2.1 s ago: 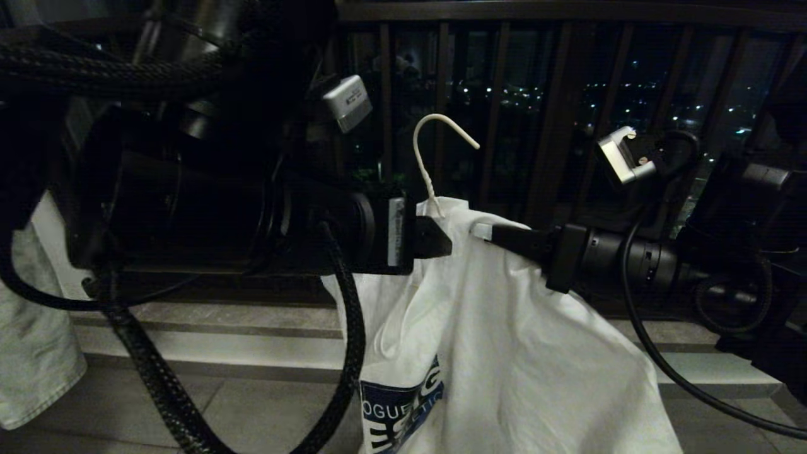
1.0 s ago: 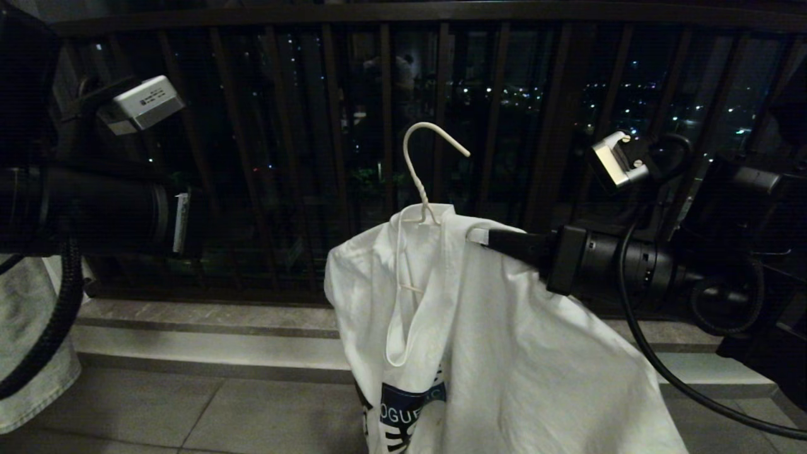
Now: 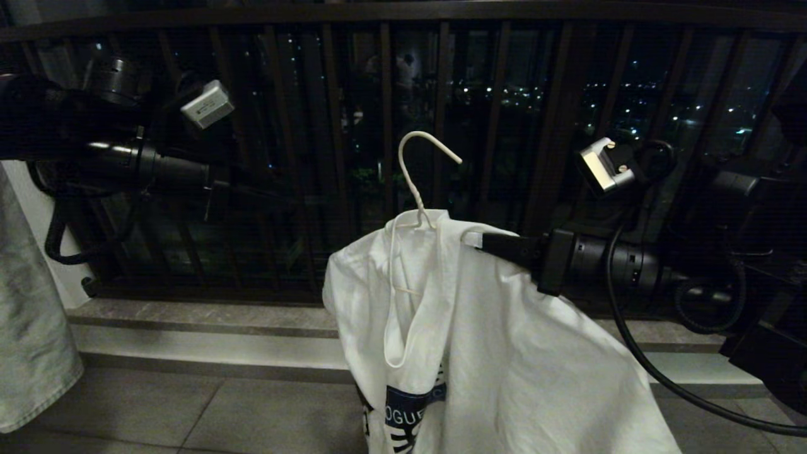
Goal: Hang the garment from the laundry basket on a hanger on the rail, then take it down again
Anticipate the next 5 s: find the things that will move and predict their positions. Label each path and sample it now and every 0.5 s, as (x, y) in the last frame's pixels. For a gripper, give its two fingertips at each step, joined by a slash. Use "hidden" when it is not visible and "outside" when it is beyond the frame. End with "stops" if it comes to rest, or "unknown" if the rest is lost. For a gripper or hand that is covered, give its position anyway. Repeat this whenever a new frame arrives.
white printed T-shirt: (479, 353) (479, 354) (477, 358) (473, 363) (454, 373) (456, 376) (456, 379) (455, 383) stops
white wire hanger: (441, 256) (441, 257) (440, 261) (439, 292) (441, 366) (441, 364) (441, 367) (441, 372) stops
robot's left gripper: (291, 186)/(297, 204) (344, 208)/(347, 243) (370, 220)/(372, 263) (395, 225)/(398, 271) (400, 235)/(403, 269) (399, 252)/(399, 254) (381, 264)/(382, 265) (363, 282)/(363, 283) (362, 303)/(362, 304) (368, 317)/(379, 334) (371, 310)/(393, 336)
robot's right gripper: (461, 243)/(462, 243) (460, 242)/(462, 242) (459, 244)/(460, 244) (456, 248)/(457, 248) (452, 253)/(453, 252) (449, 256)/(450, 255) (448, 259)/(449, 259) (442, 269)/(443, 268) stops

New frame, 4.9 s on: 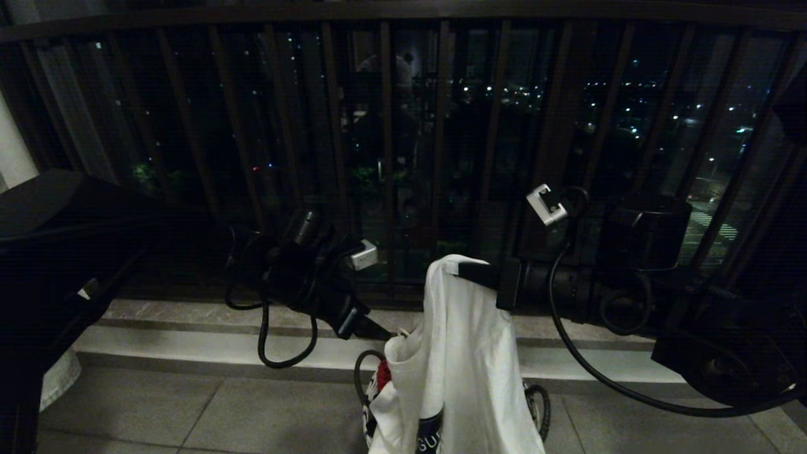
white wire hanger: (441, 375) (441, 373) (441, 373) (441, 373) (441, 373) (443, 372) (444, 371) (444, 371) (443, 368) (439, 358) (433, 352)
robot's left gripper: (370, 309)/(392, 334) (376, 306)/(401, 337) (376, 301)/(403, 332) (375, 297)/(404, 329) (378, 300)/(409, 329) (382, 288)/(417, 315) (389, 292)/(425, 320) (391, 284)/(428, 312) (388, 283)/(425, 310) (399, 283)/(413, 293) (393, 282)/(396, 284)

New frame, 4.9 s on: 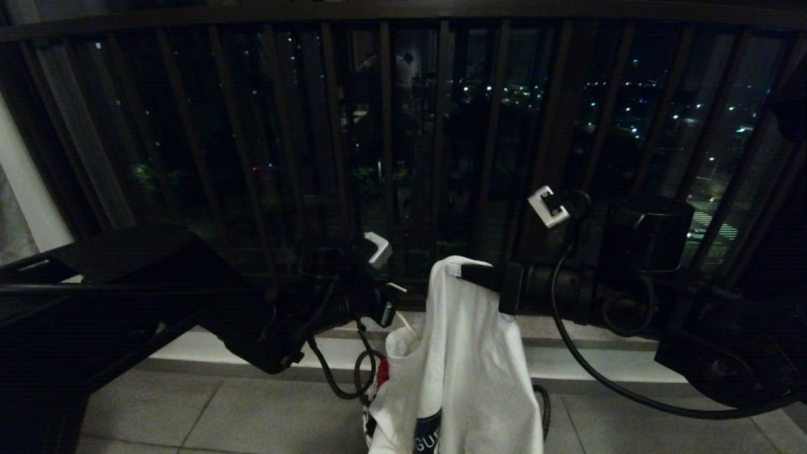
white printed T-shirt: (455, 385) (468, 388) (460, 395) (450, 402) (457, 387) (473, 379) (485, 383) (485, 385) (485, 387) (485, 383) (465, 377)
white wire hanger: (435, 353) (427, 351) (416, 345) (404, 338) (409, 322) (419, 314) (427, 321) (427, 327) (428, 334) (428, 334) (420, 325)
robot's left gripper: (398, 282)/(402, 284) (379, 279)/(383, 281) (369, 262)/(372, 264) (353, 262)/(357, 264) (337, 238)/(342, 240) (342, 234)/(346, 236) (350, 233)/(354, 236) (352, 237)/(356, 239) (357, 262)/(362, 265) (361, 259)/(366, 262) (369, 256)/(373, 259)
robot's right gripper: (444, 274)/(445, 274) (450, 272)/(452, 272) (450, 283)/(459, 277) (463, 267)/(484, 254) (496, 228)/(501, 226) (518, 209)/(519, 209) (521, 209)/(521, 208) (534, 202)/(534, 201) (551, 232)/(552, 232) (533, 260)/(533, 259) (536, 276)/(537, 258)

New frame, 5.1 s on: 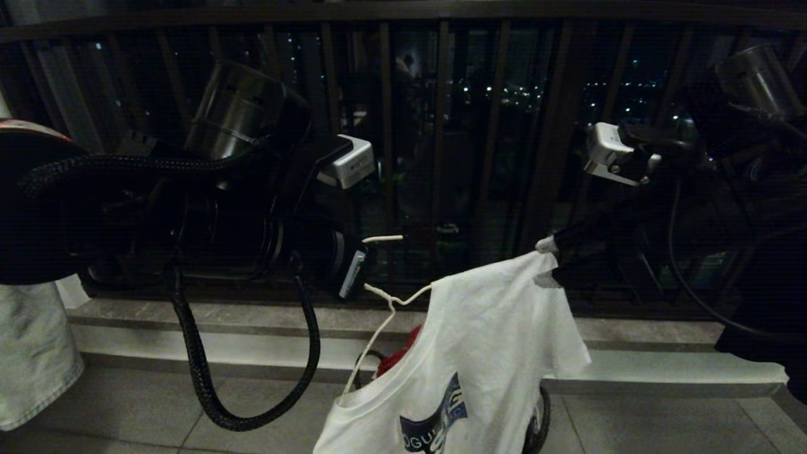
white printed T-shirt: (456, 376) (440, 378) (443, 378) (449, 379) (451, 383) (452, 387) (449, 392) (445, 396) (454, 398) (473, 398) (479, 395)
white wire hanger: (417, 323) (408, 323) (408, 326) (411, 330) (415, 333) (415, 336) (411, 335) (407, 335) (413, 336) (428, 338) (434, 336)
robot's left gripper: (370, 256)/(374, 258) (374, 259)/(378, 261) (376, 260)/(380, 263) (379, 269)/(383, 271) (388, 264)/(392, 267) (385, 262)/(389, 265) (388, 249)/(392, 251) (383, 246)/(386, 249) (380, 244)/(384, 247) (371, 239)/(398, 260) (350, 221)/(398, 256)
robot's right gripper: (535, 282)/(536, 252) (533, 274)/(539, 228) (519, 279)/(525, 230) (505, 275)/(511, 224) (494, 295)/(498, 240) (485, 306)/(486, 250) (488, 335)/(486, 275) (484, 325)/(483, 286) (486, 307)/(486, 304) (493, 308)/(493, 305) (509, 305)/(509, 302)

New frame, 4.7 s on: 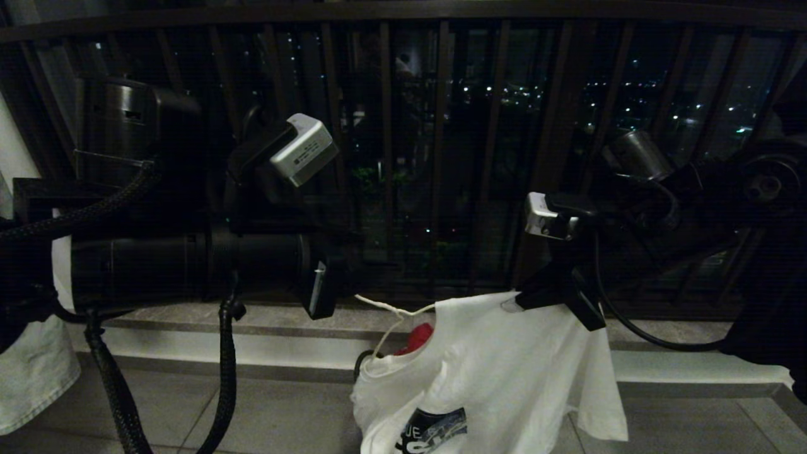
white wire hanger: (435, 339) (434, 333) (441, 328) (440, 324) (439, 320) stops
robot's left gripper: (363, 232)/(401, 263) (325, 199)/(377, 230) (308, 220)/(321, 228) (328, 290)/(331, 300) (337, 320)/(340, 354) (344, 335)/(346, 379) (367, 333)/(370, 384) (381, 345)/(384, 399) (387, 355)/(390, 397) (389, 370)/(389, 375) (388, 366)/(389, 371)
robot's right gripper: (502, 308)/(501, 305) (512, 303)/(512, 300) (517, 298)/(517, 296) (517, 295)/(517, 293) (519, 293)/(519, 290) (520, 291)/(520, 289) (519, 291)/(519, 289) (514, 294)/(514, 291) (514, 294)/(514, 291) (515, 294)/(515, 291) (517, 305)/(514, 277)

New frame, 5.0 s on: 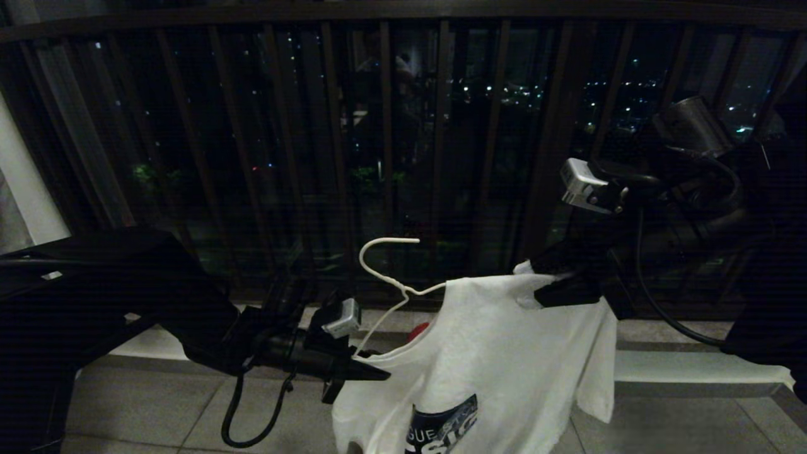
white printed T-shirt: (477, 387) (471, 383) (469, 381) (449, 366) (433, 355) (427, 368) (422, 385) (425, 387) (438, 393) (457, 399) (479, 407)
white wire hanger: (434, 320) (443, 316) (449, 304) (429, 280) (413, 261) (415, 274) (420, 291) (421, 287) (428, 286) (438, 284) (451, 293)
robot's left gripper: (388, 366)/(389, 371) (388, 362)/(388, 367) (385, 350)/(386, 355) (365, 329)/(366, 333) (347, 322)/(348, 326) (327, 332)/(328, 337) (335, 346)/(335, 352) (333, 344)/(333, 351) (329, 345)/(329, 353) (324, 349)/(323, 357) (325, 361)/(325, 371)
robot's right gripper: (517, 305)/(514, 277) (539, 268)/(540, 224) (617, 241)/(621, 213) (696, 269)/(713, 248) (713, 265)/(719, 255) (694, 286)/(694, 286) (720, 266)/(720, 265) (737, 257)/(738, 257) (745, 250)/(745, 249) stops

